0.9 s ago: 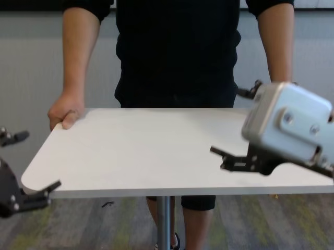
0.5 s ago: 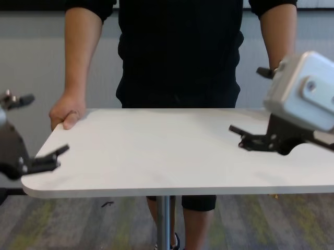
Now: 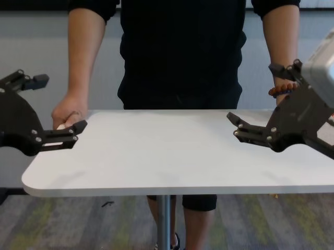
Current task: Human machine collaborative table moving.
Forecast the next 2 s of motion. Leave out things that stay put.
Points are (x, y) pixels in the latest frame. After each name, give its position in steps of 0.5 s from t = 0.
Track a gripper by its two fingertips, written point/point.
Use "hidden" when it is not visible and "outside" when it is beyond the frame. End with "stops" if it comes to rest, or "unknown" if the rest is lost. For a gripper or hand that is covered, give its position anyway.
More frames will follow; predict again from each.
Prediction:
left gripper: (49, 78)/(86, 122) (46, 84)/(86, 128) stops
right gripper: (270, 66)/(228, 115) (281, 58)/(232, 103) (291, 53)/(234, 96) stops

